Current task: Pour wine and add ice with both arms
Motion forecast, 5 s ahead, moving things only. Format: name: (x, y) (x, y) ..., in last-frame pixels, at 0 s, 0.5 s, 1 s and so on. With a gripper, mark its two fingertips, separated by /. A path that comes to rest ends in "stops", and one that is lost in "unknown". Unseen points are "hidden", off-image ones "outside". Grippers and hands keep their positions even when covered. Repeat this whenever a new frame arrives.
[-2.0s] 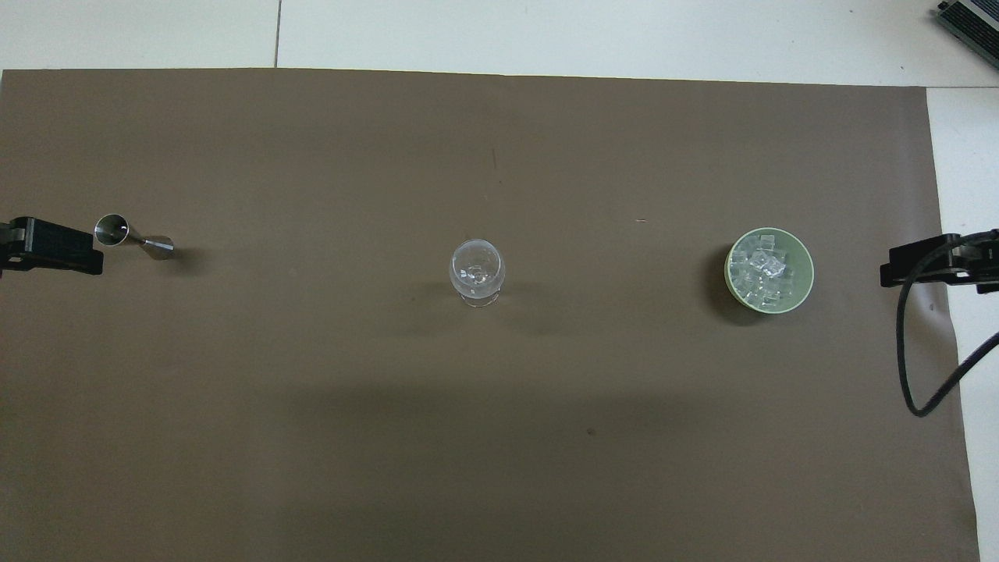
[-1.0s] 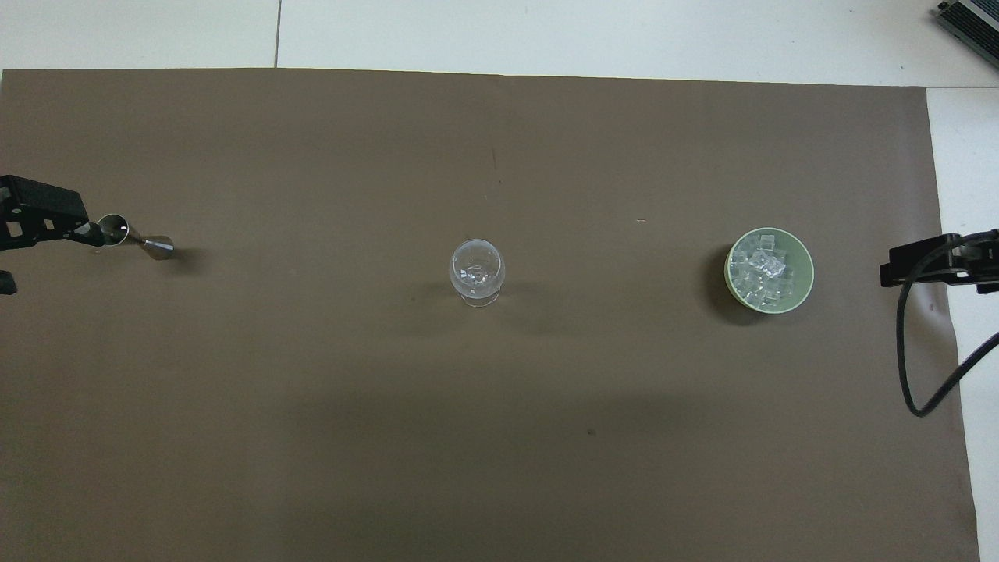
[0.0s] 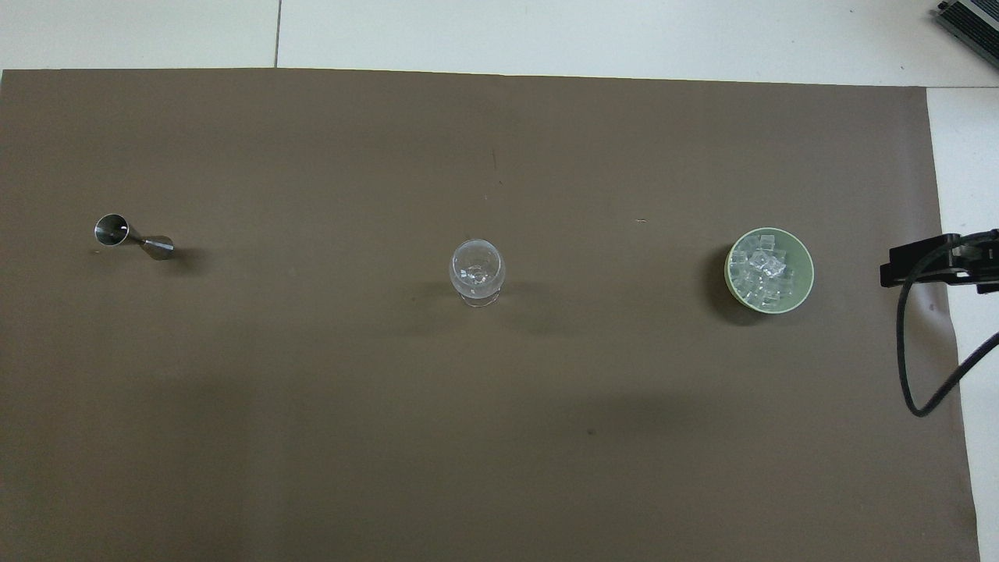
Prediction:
robot's left gripper: outside outside outside/(16, 283) (20, 231)/(54, 283) (23, 229)/(57, 281) (39, 228)/(73, 275) (72, 232)/(105, 275) (95, 230)/(127, 272) (119, 227)/(151, 267) stops

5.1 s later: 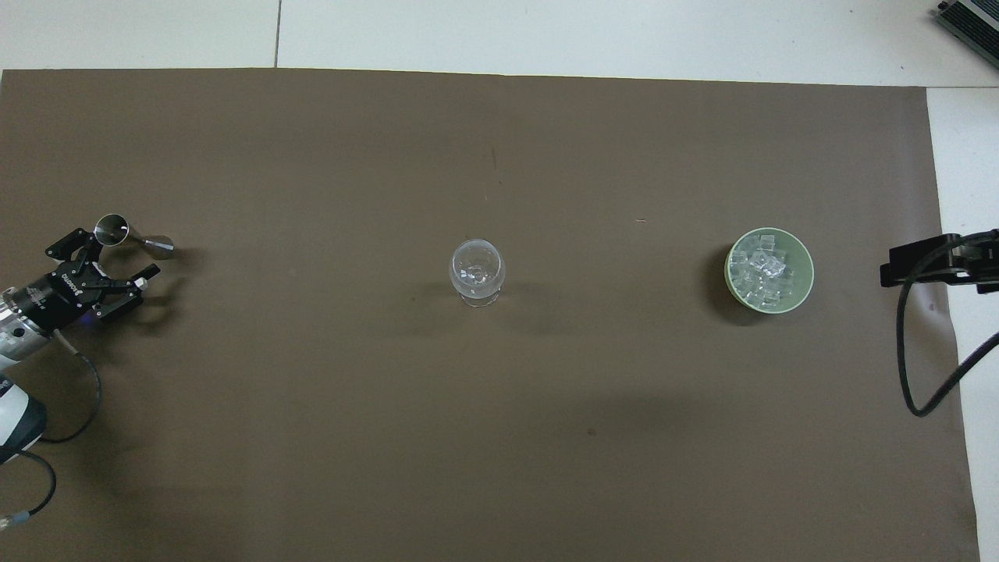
steel jigger: (134, 237) (134, 237) (134, 237) (134, 237) (134, 237) (135, 237) (136, 234) (141, 226) (180, 193) (240, 184) (302, 177)
robot's left gripper: (124, 227)/(155, 264) (126, 226)/(155, 259) (132, 225)/(156, 253) (135, 226)/(155, 248) (137, 227)/(152, 244) (142, 229)/(150, 238) (143, 228)/(151, 237) (144, 221)/(152, 230) (188, 185)/(196, 195) (247, 175)/(256, 185) (311, 168)/(321, 178)

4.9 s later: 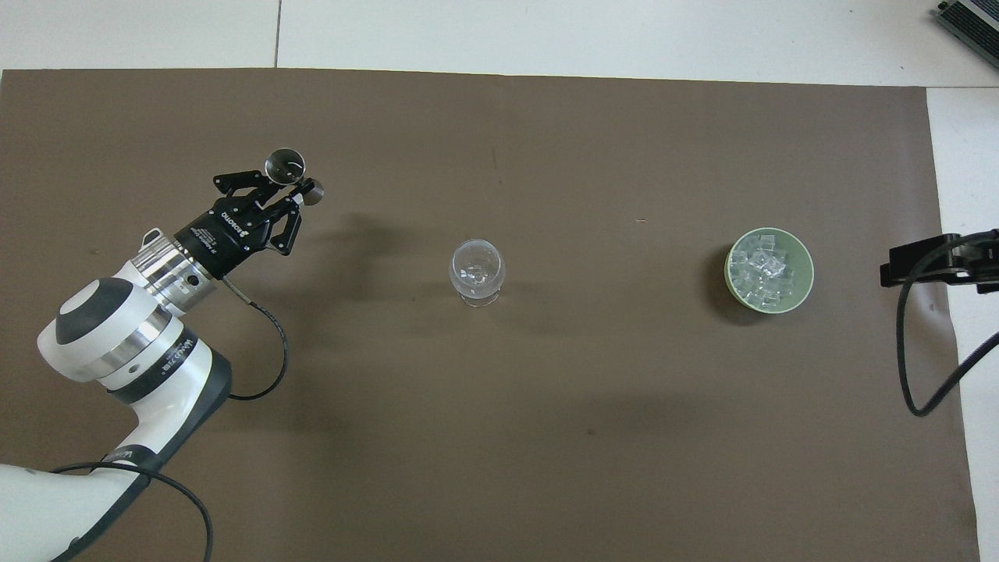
steel jigger: (294, 176) (350, 182) (387, 184) (409, 186) (424, 195) (437, 203) (435, 205) (432, 207) (429, 206) (430, 208) (434, 215)
robot's left gripper: (300, 168)/(310, 178) (356, 176)/(367, 187) (386, 179)/(396, 191) (403, 181)/(413, 193) (416, 186)/(425, 198) (424, 191)/(433, 204) (423, 191)/(431, 204) (423, 190)/(431, 203) (418, 186)/(425, 199) (423, 188)/(429, 202) (429, 195)/(434, 209)

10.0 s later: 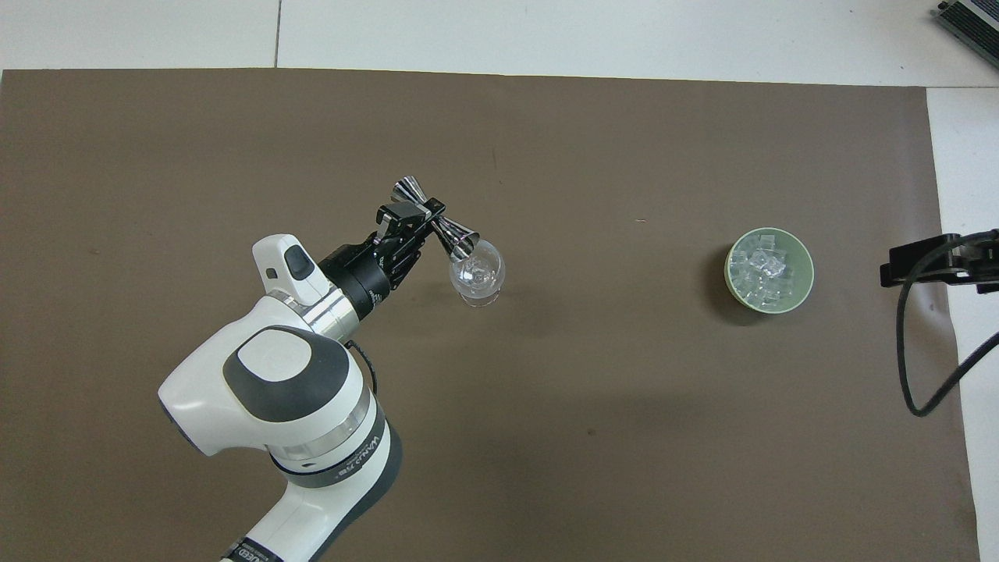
steel jigger: (435, 219) (435, 215) (436, 212) (441, 211) (443, 215) (446, 218) (447, 220) (448, 219) (447, 219) (417, 196) (323, 190)
robot's left gripper: (437, 200)/(436, 211) (435, 197)/(433, 207) (438, 195)/(436, 205) (443, 193)/(439, 202) (447, 198)/(442, 207) (451, 203)/(445, 211) (452, 205)/(445, 212) (454, 203)/(446, 210) (451, 202)/(444, 210) (420, 177)/(416, 187) (320, 165)/(324, 177)

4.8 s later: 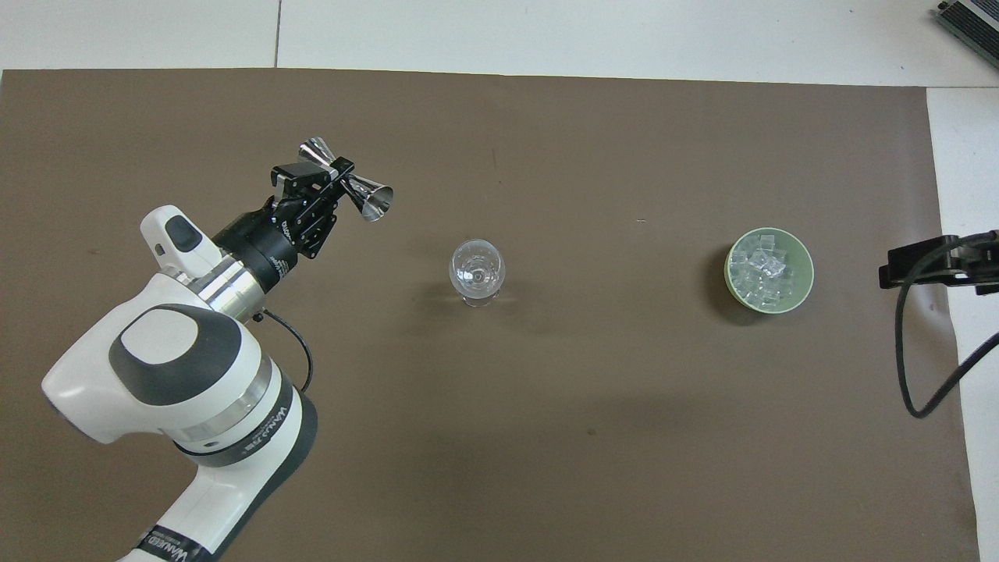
steel jigger: (347, 180) (271, 211) (221, 230) (182, 237) (150, 239) (126, 239) (113, 222) (114, 210) (113, 205) stops
robot's left gripper: (349, 159)/(351, 171) (266, 191)/(273, 203) (213, 211)/(223, 222) (174, 221)/(187, 232) (147, 228)/(161, 238) (125, 230)/(139, 239) (109, 213)/(123, 221) (117, 204)/(130, 211) (115, 200)/(128, 206) (114, 197)/(127, 203) (123, 197)/(134, 203)
robot's right gripper: (978, 283)/(888, 277) (969, 276)/(879, 271) (957, 273)/(870, 267) (922, 260)/(841, 262) (879, 251)/(811, 274) (838, 230)/(785, 267) (813, 238)/(769, 274) (800, 245)/(761, 279) (791, 245)/(757, 274) (786, 251)/(757, 275) (781, 255)/(759, 273)

